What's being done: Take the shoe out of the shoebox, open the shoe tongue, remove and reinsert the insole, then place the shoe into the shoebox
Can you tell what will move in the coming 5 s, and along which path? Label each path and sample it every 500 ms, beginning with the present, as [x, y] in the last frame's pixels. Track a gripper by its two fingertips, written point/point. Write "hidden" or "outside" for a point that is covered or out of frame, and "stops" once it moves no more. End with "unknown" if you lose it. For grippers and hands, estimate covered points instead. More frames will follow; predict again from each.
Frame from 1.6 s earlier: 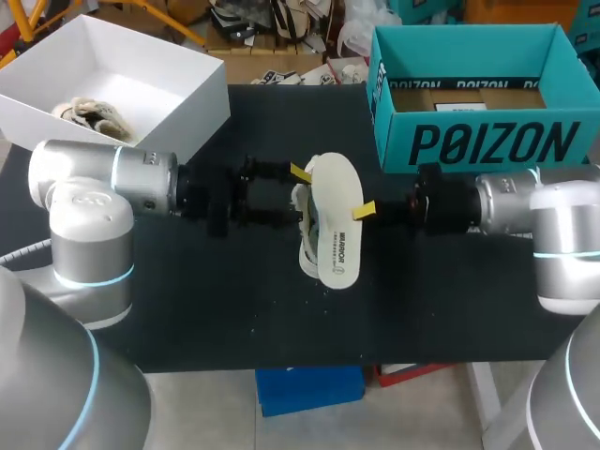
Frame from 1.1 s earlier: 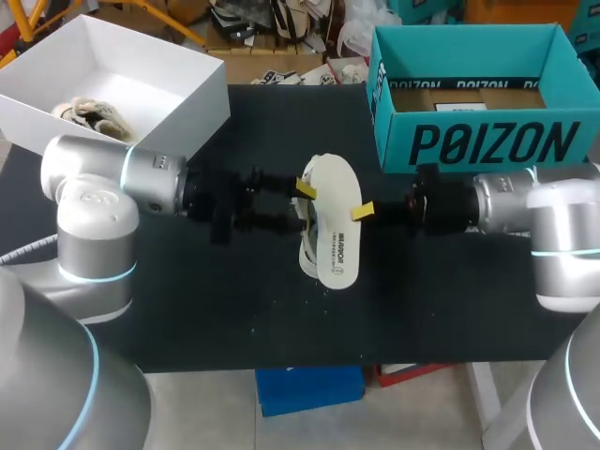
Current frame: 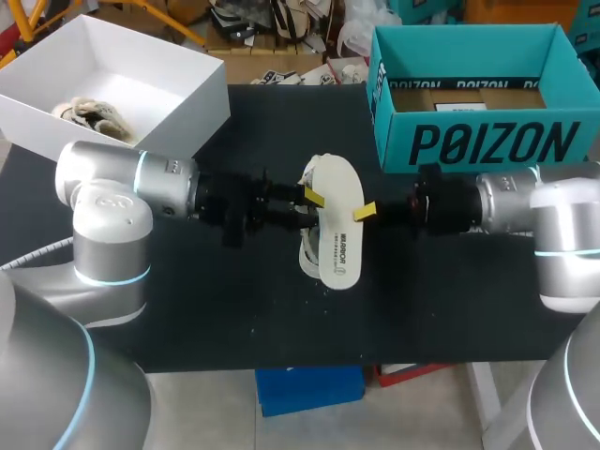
white insole: [338, 220] [339, 220] [339, 221] [335, 222] [322, 224] [317, 229] [315, 232] [316, 235] [316, 238] [315, 241] [314, 243]
robot's left gripper: [323, 205]/[319, 220] [334, 204]/[329, 219] [337, 210]/[336, 212] [333, 212]/[332, 214] [319, 214]/[318, 216] [313, 219]/[312, 221] [315, 221]/[314, 223] [316, 223]/[315, 225] [317, 227]/[315, 229] [319, 230]/[318, 232] [315, 234]/[313, 235]
robot's right gripper: [353, 218]/[353, 219] [353, 220]/[353, 220] [352, 220]/[352, 220] [360, 215]/[365, 235] [369, 213]/[391, 237] [372, 220]/[401, 235] [384, 235]/[420, 243] [404, 254]/[446, 252] [403, 255]/[448, 247] [408, 262]/[455, 254] [407, 262]/[455, 254]

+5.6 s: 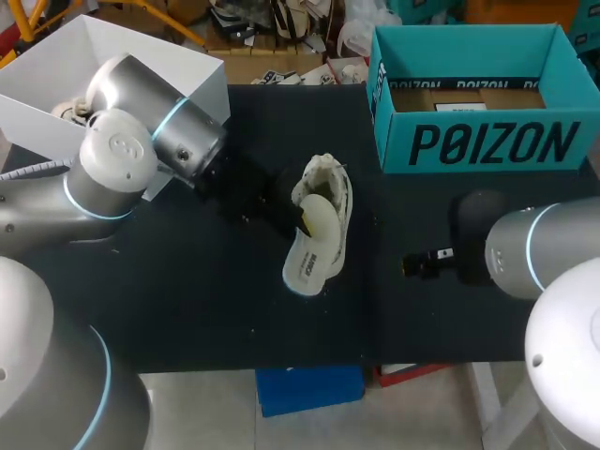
white insole: [313, 246] [310, 255] [308, 262] [311, 258] [316, 249] [323, 234] [323, 228] stops
robot's left gripper: [313, 235]/[311, 237] [308, 253]/[307, 254] [308, 252]/[306, 253] [311, 248]/[309, 249] [314, 243]/[313, 244] [324, 225]/[322, 226] [324, 218]/[322, 220] [323, 214]/[321, 215] [339, 212]/[313, 227] [328, 235]/[307, 244] [317, 239]/[315, 240]

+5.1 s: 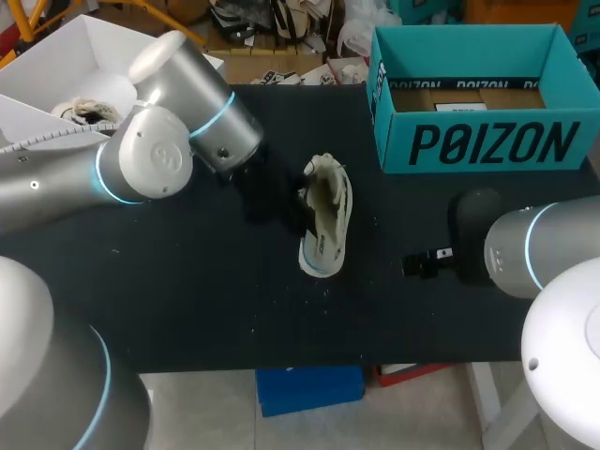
white insole: [323, 229] [324, 225] [324, 221] [322, 219] [321, 217] [320, 217] [320, 218] [320, 217] [321, 212] [323, 212] [325, 215]
robot's left gripper: [318, 236]/[316, 237] [323, 223]/[321, 224] [320, 230]/[318, 231] [313, 239]/[312, 240] [315, 226]/[314, 227] [317, 230]/[316, 232] [304, 240]/[303, 242] [315, 225]/[314, 227] [315, 219]/[314, 220] [319, 216]/[318, 217] [321, 227]/[320, 229]

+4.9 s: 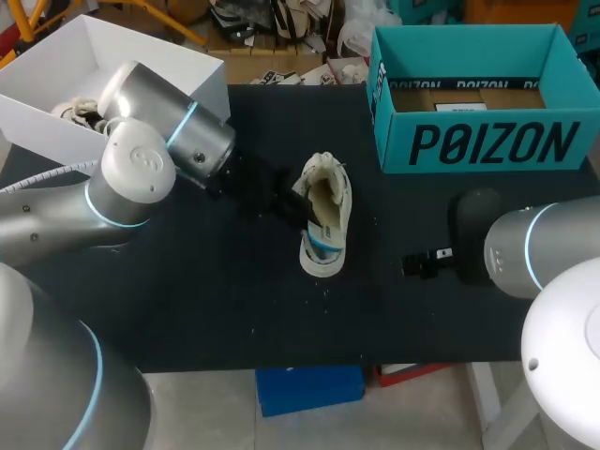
robot's left gripper: [322, 225]/[321, 226] [317, 232]/[316, 234] [319, 226]/[317, 227] [322, 218]/[321, 220] [323, 217]/[322, 218] [322, 215]/[320, 217] [334, 213]/[316, 229] [322, 231]/[320, 233] [324, 224]/[322, 225] [336, 220]/[320, 231] [320, 225]/[311, 230]

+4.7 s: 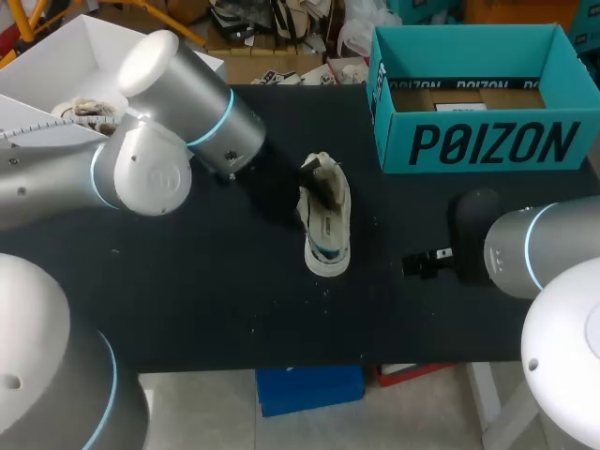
robot's left gripper: [334, 211]/[309, 228] [317, 231]/[317, 231] [325, 235]/[325, 235] [316, 232]/[316, 232] [307, 232]/[307, 232] [319, 238]/[319, 238] [329, 237]/[329, 237] [311, 229]/[311, 229] [307, 222]/[280, 230] [259, 231]/[259, 232] [203, 238]/[203, 238]

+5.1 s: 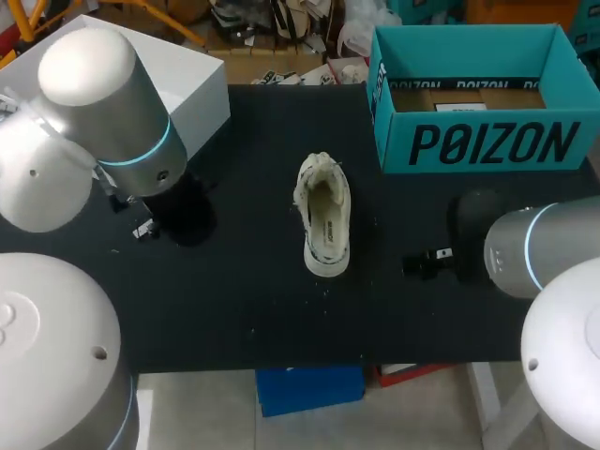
robot's left gripper: [200, 240]/[200, 240] [189, 242]/[189, 242] [166, 232]/[166, 232] [137, 223]/[137, 223] [97, 213]/[97, 213] [90, 192]/[90, 192] [102, 181]/[102, 181] [115, 174]/[115, 174] [132, 167]/[132, 167] [150, 159]/[150, 159] [164, 154]/[164, 154]

